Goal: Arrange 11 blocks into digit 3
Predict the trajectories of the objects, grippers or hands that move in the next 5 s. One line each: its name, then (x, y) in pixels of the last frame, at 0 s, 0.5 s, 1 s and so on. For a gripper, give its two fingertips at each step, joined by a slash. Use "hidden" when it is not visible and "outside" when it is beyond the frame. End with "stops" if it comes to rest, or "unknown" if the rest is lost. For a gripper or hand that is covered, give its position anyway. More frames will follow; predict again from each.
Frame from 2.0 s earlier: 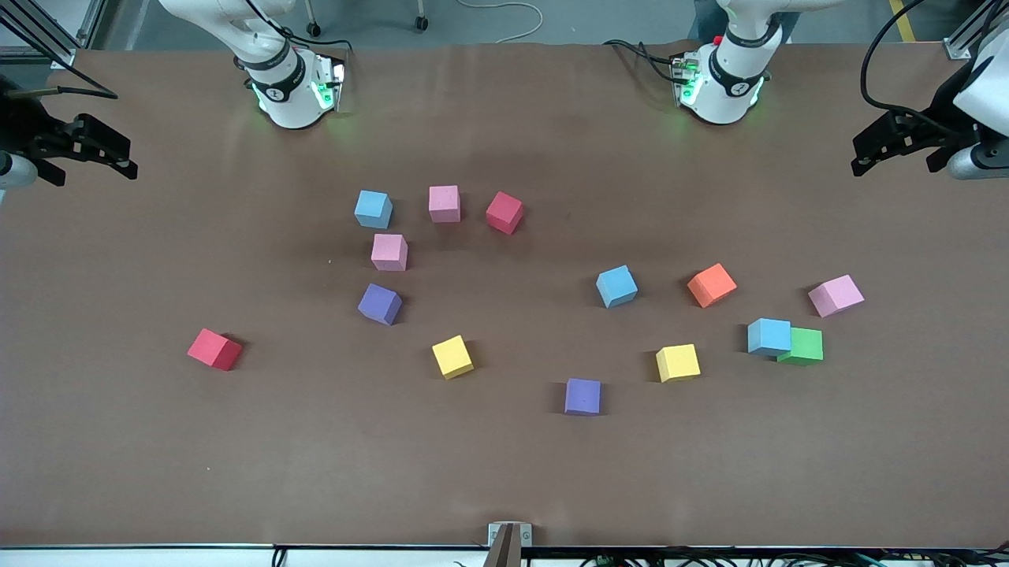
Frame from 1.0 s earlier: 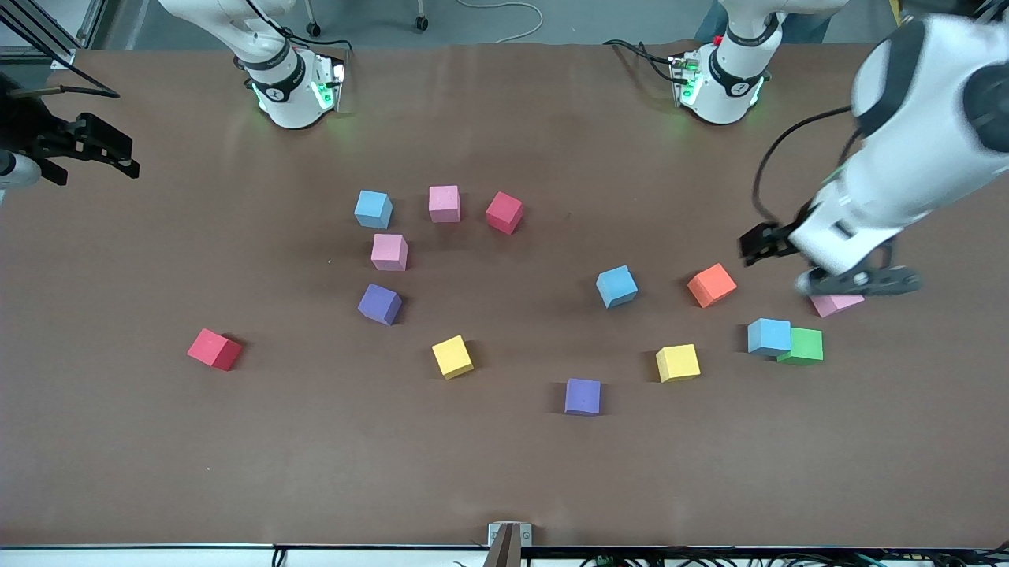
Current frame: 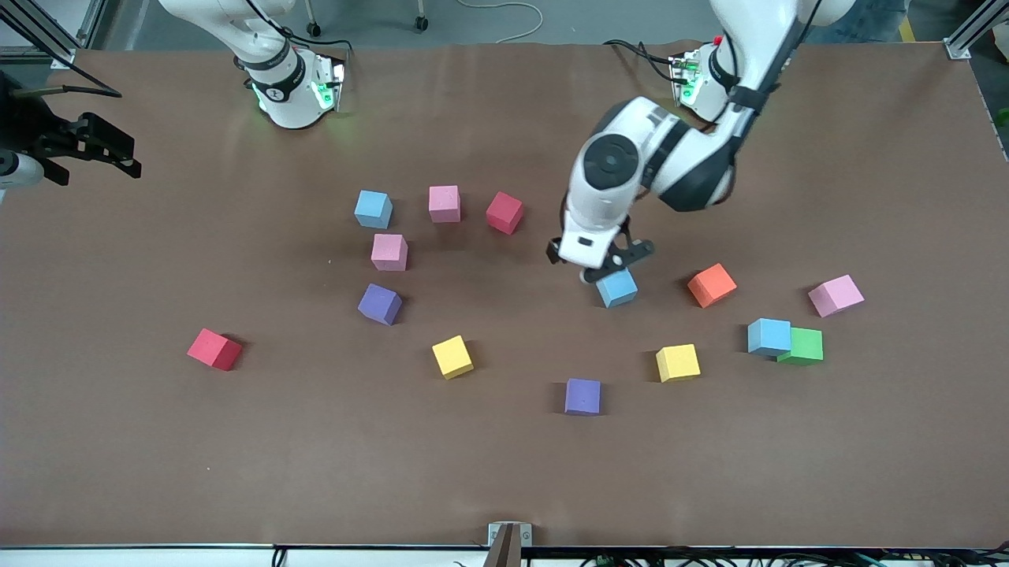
red block: (504, 213) (504, 213) (505, 213) (506, 214) (510, 218) (518, 202) stops
robot's left gripper: (561, 257)/(600, 237) (515, 221)/(537, 190) (504, 221)/(519, 188) (499, 223)/(512, 192) (499, 224)/(515, 208) (504, 201)/(529, 195) (505, 191)/(529, 191) (509, 197)/(532, 199) (504, 198)/(532, 200) (490, 199)/(530, 195) (560, 243)/(603, 233)
robot's right gripper: (70, 179)/(137, 172) (71, 179)/(137, 173) (71, 179)/(138, 173) (72, 187)/(137, 181) (90, 233)/(150, 231) (193, 215)/(248, 228) (259, 201)/(293, 239) (339, 179)/(347, 224) (395, 174)/(400, 214) (418, 184)/(423, 222) (429, 183)/(434, 219)

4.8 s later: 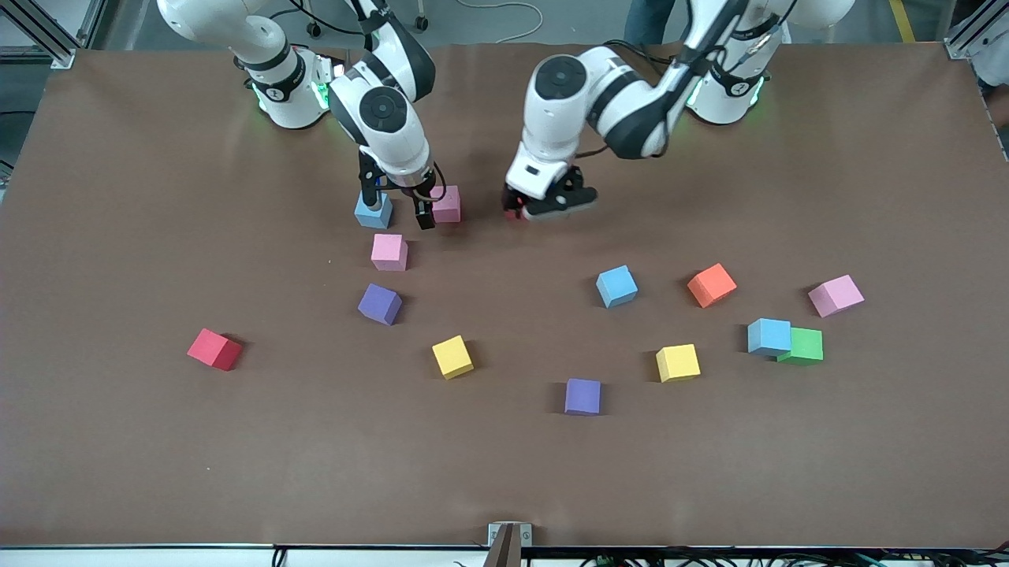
pink block: (445, 203) (445, 203) (445, 203) (450, 202) (475, 197) (485, 197) stops
light blue block: (616, 285) (616, 285) (616, 285) (616, 285) (615, 285) (609, 273) (584, 248) (566, 221) (560, 202) stops
robot's left gripper: (517, 215)/(559, 205) (612, 277)/(656, 269) (607, 304)/(648, 294) (600, 303)/(638, 289) (599, 294)/(621, 283) (599, 281)/(618, 267) (578, 258)/(589, 237) (564, 231)/(569, 210) (560, 213)/(559, 192) stops
robot's right gripper: (424, 186)/(429, 223) (431, 182)/(437, 217) (435, 182)/(440, 217) (440, 194)/(442, 216) (469, 186)/(470, 207) (479, 186)/(481, 207) stops

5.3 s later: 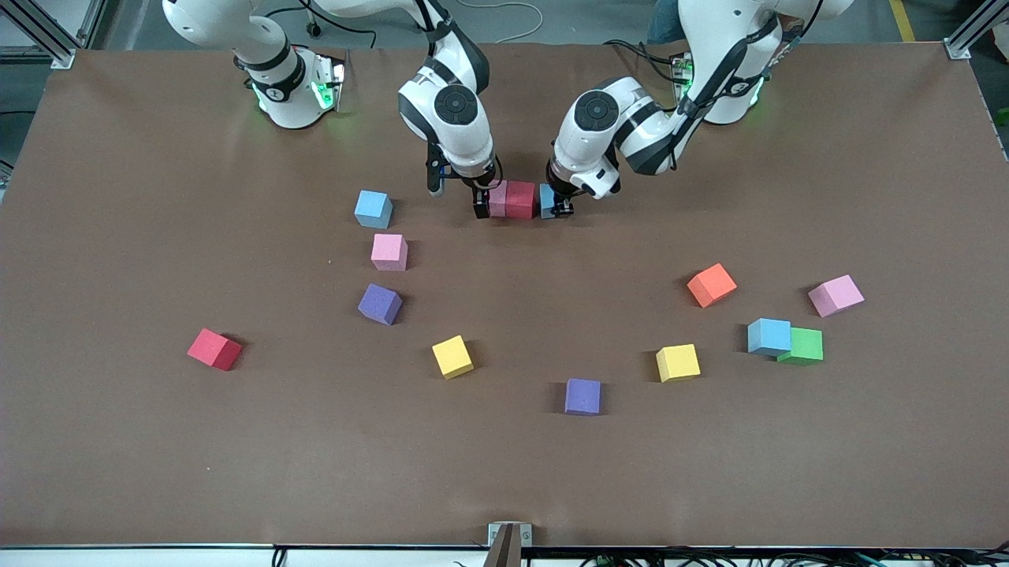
pink block: (389, 252) (389, 252) (389, 252) (389, 252) (389, 252) (390, 253) (391, 254) (403, 252) (441, 240) (469, 234) (483, 232)
robot's left gripper: (554, 212)/(551, 192) (551, 211)/(548, 191) (547, 208)/(544, 188) (544, 206)/(542, 186) (543, 206)/(542, 186) (544, 209)/(543, 189) (543, 210)/(542, 190) (543, 214)/(541, 185) (536, 199)/(538, 163) (552, 216)/(557, 176) (601, 275)/(618, 232)
robot's right gripper: (484, 178)/(485, 213) (484, 170)/(486, 206) (439, 177)/(456, 213) (399, 203)/(435, 221) (368, 239)/(408, 245) (370, 247)/(408, 252) (376, 249)/(401, 252) (389, 244)/(408, 251) (427, 234)/(449, 235) (458, 228)/(480, 227) (470, 229)/(491, 229)

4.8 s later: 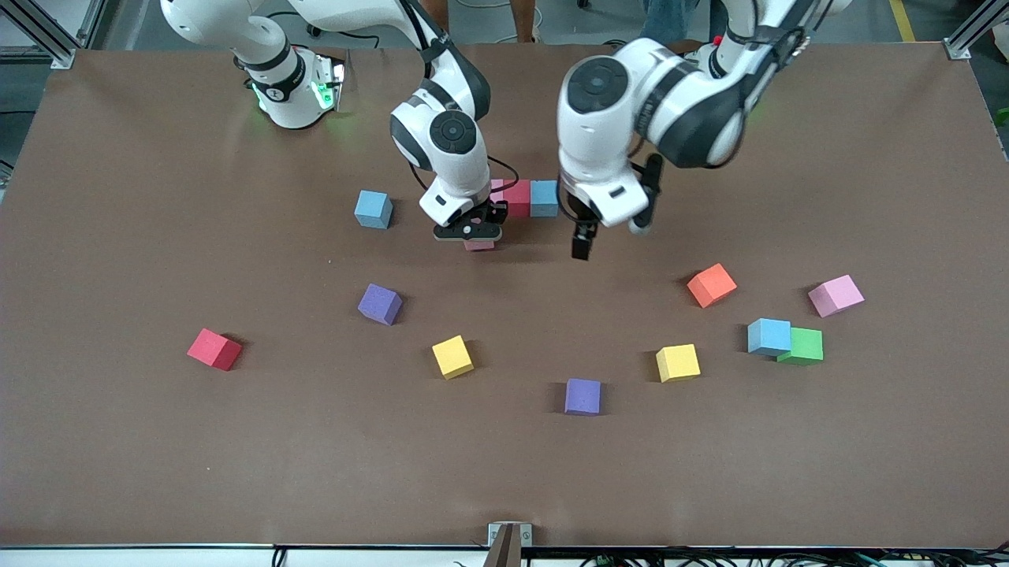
yellow block: (678, 362) (678, 362) (678, 362) (678, 362) (678, 362) (678, 362) (678, 362) (678, 362) (681, 360) (710, 332) (714, 304)
robot's left gripper: (584, 256)/(595, 213) (626, 301)/(656, 262) (639, 323)/(682, 297) (654, 357)/(700, 340) (665, 375)/(712, 367) (672, 384)/(716, 379) (666, 382)/(708, 377) (661, 378)/(699, 373) (671, 379)/(695, 376) (702, 349)/(731, 345) (708, 316)/(739, 312)
robot's right gripper: (466, 228)/(488, 228) (474, 226)/(496, 227) (476, 221)/(497, 222) (475, 220)/(496, 221) (475, 220)/(496, 221) (476, 220)/(497, 221) (476, 220)/(497, 221) (469, 219)/(503, 220) (466, 216)/(505, 217) (424, 249)/(464, 258) (365, 275)/(403, 291)

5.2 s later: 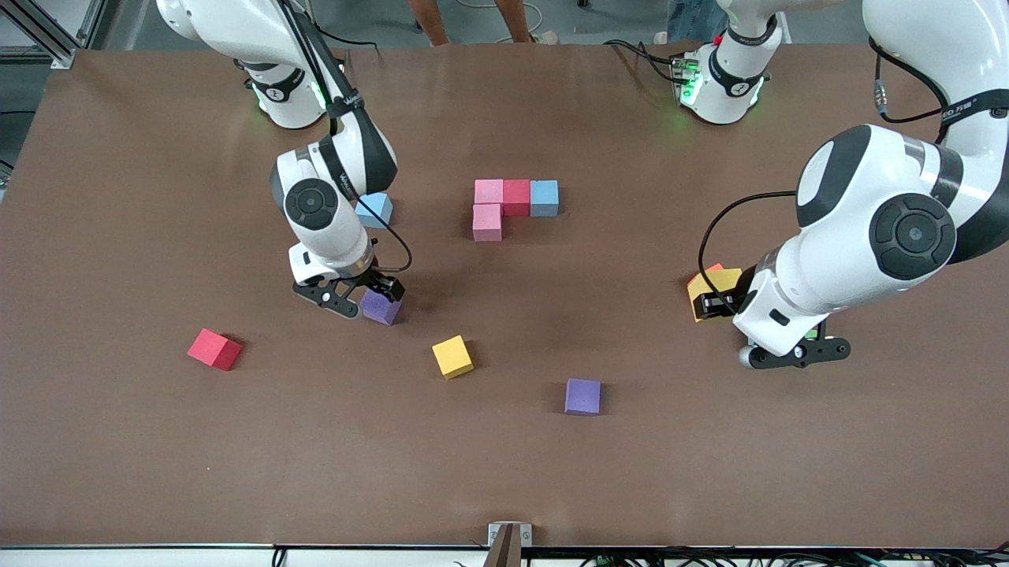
purple block: (380, 304) (380, 304) (380, 304) (380, 306) (412, 294) (463, 273) (482, 265) (487, 262) (487, 258) stops
robot's right gripper: (353, 281)/(391, 298) (350, 295)/(386, 312) (359, 296)/(395, 313) (367, 300)/(389, 310) (398, 289)/(422, 294) (448, 270)/(472, 269) (466, 263)/(490, 261) (471, 261)/(495, 260) (472, 257)/(495, 256) stops

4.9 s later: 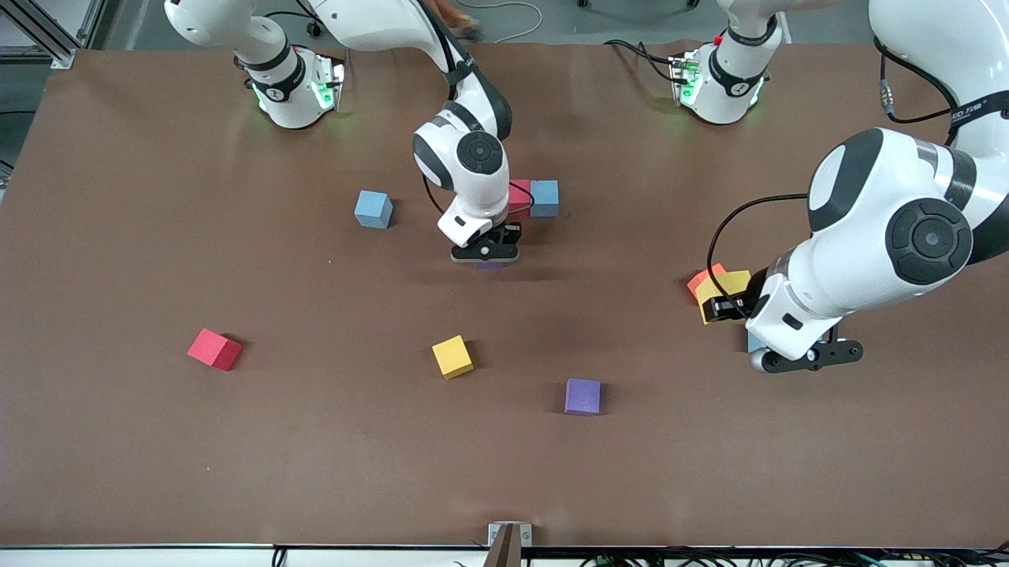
yellow block: (724, 296) (720, 296) (719, 296) (715, 293) (704, 290) (718, 294) (717, 292) (722, 283) (709, 268) (651, 262) (593, 264)
robot's left gripper: (713, 316)/(743, 312) (711, 316)/(741, 311) (709, 315)/(739, 311) (703, 313)/(733, 309) (692, 309)/(723, 306) (713, 316)/(743, 312) (708, 311)/(738, 306) (711, 304)/(741, 298) (699, 286)/(729, 280) (647, 288)/(675, 278) (592, 287)/(614, 271)
robot's right gripper: (476, 250)/(499, 250) (476, 248)/(499, 248) (476, 247)/(499, 247) (476, 247)/(499, 247) (475, 246)/(498, 245) (474, 245)/(499, 245) (468, 242)/(509, 242) (435, 225)/(479, 229) (375, 202)/(417, 210) (360, 196)/(397, 204) (356, 199)/(393, 206)

